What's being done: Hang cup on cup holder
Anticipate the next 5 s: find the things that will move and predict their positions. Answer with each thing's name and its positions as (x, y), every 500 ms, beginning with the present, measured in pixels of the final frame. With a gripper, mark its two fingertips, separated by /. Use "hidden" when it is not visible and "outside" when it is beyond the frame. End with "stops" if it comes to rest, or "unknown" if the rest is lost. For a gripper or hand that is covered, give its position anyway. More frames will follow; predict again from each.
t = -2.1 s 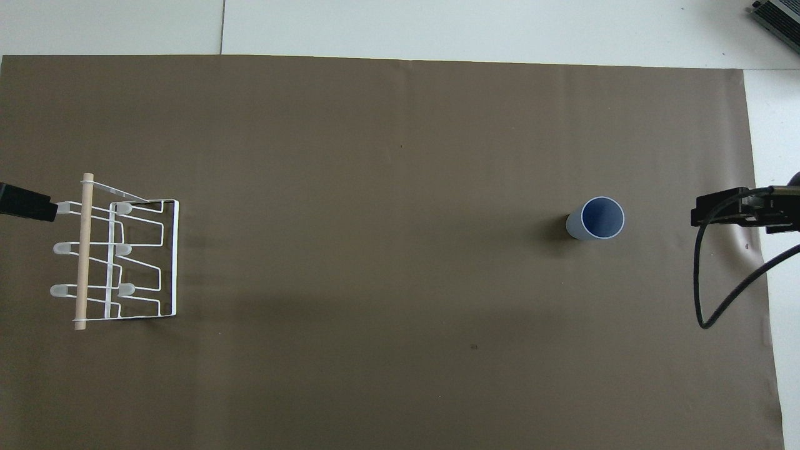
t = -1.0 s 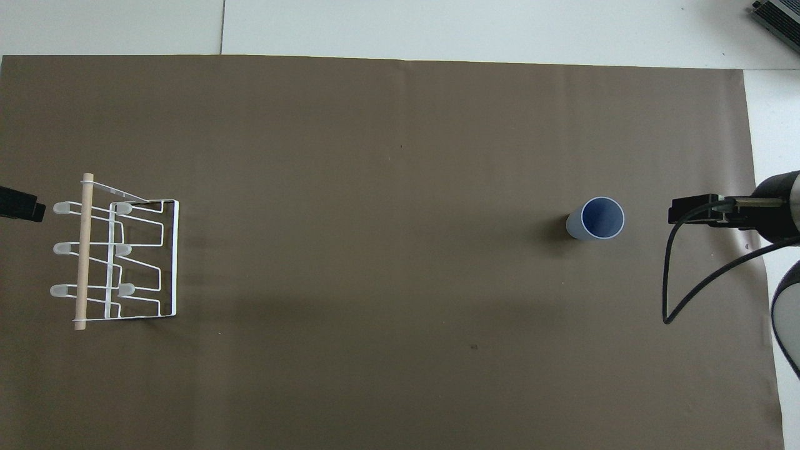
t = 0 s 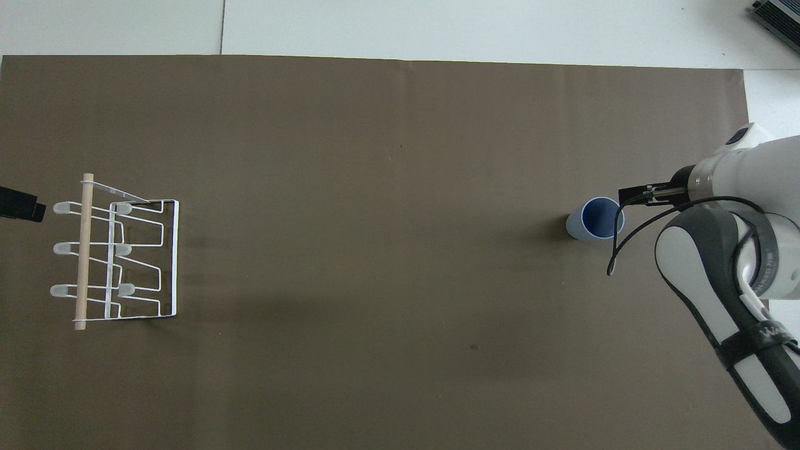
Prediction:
light blue cup: (595, 219) (595, 219) (595, 218) (601, 202) (586, 171) (538, 161) (468, 163) (429, 176) (400, 185) (367, 200) (366, 200)
robot's left gripper: (32, 211)/outside (32, 211)/outside (32, 211)/outside (32, 211)/outside (32, 211)/outside (32, 211)/outside (29, 223)/outside (69, 207)/(2, 223) (156, 189)/(110, 244) (221, 162)/(203, 233) (287, 170)/(285, 245)
robot's right gripper: (657, 195)/(610, 198) (643, 207)/(599, 214) (624, 212)/(608, 215) (619, 198)/(617, 198) (601, 165)/(599, 165) (543, 153)/(542, 153) (490, 174)/(490, 173) (437, 196)/(437, 195) (399, 208)/(399, 207) stops

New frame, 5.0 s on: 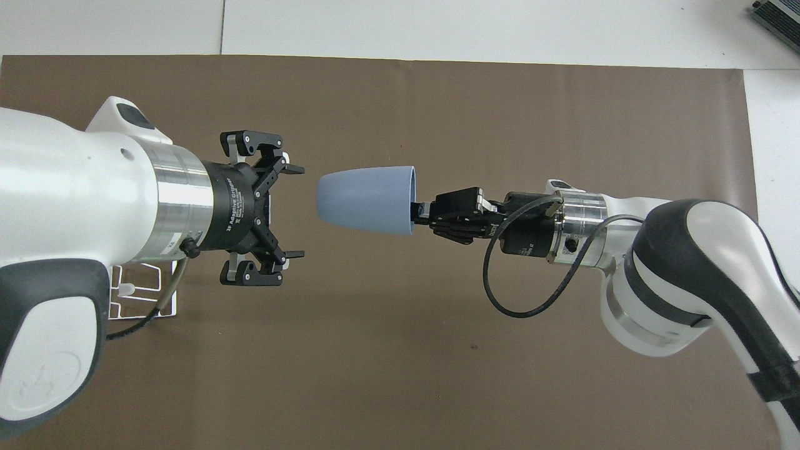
light blue cup: (366, 200) (367, 201) (367, 203) (368, 204) (369, 204) (368, 207) (330, 208) (282, 226) (207, 225) (130, 214) (98, 210)
robot's left gripper: (287, 170)/(286, 245) (322, 179)/(328, 254) (367, 170)/(378, 240) (376, 172)/(386, 232) (377, 173)/(383, 233) (375, 177)/(380, 235) (340, 179)/(326, 230) (295, 217)/(258, 246) (235, 221)/(189, 232) (158, 204)/(113, 220) (121, 193)/(77, 221)
robot's right gripper: (396, 212)/(396, 210) (397, 213)/(397, 212) (397, 215)/(397, 214) (399, 214)/(398, 213) (400, 214)/(400, 210) (442, 219)/(436, 197) (540, 219)/(509, 207) (615, 205)/(565, 203) (695, 210)/(634, 201) (711, 218)/(647, 212) (711, 219)/(647, 214)

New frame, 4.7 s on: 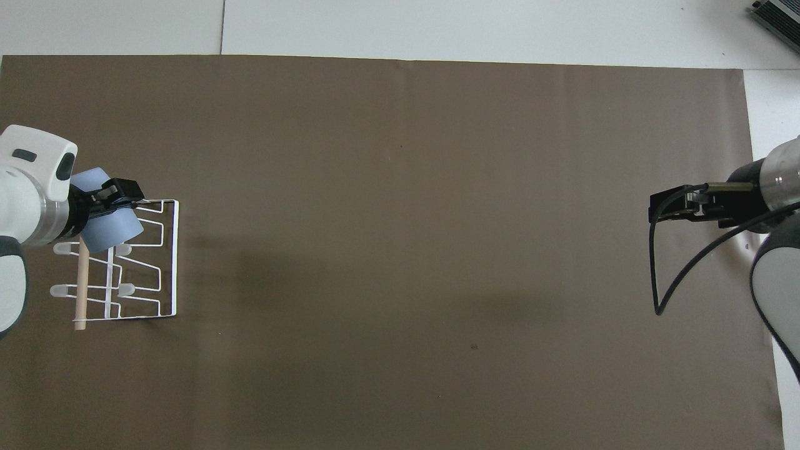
light blue cup: (106, 212) (95, 209) (93, 207) (92, 205) (101, 202) (101, 198) (95, 194) (82, 184) (91, 184) (96, 187) (148, 215)
robot's left gripper: (133, 201)/(88, 221) (108, 189)/(66, 221) (103, 188)/(66, 224) (106, 189)/(70, 225) (125, 188)/(92, 223) (118, 183)/(85, 219) (112, 175)/(79, 212) (94, 161)/(63, 197) (106, 166)/(75, 201) (118, 174)/(85, 209) (125, 178)/(88, 219)

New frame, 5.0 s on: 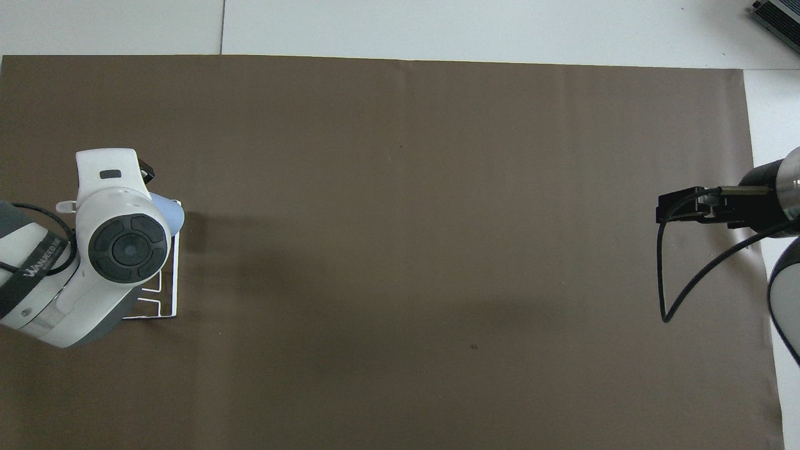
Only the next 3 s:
robot's left gripper: (126, 178)/(88, 219) (143, 169)/(113, 217) (123, 160)/(76, 207) (82, 167)/(22, 203) (30, 191)/outside (36, 215)/outside (48, 218)/outside

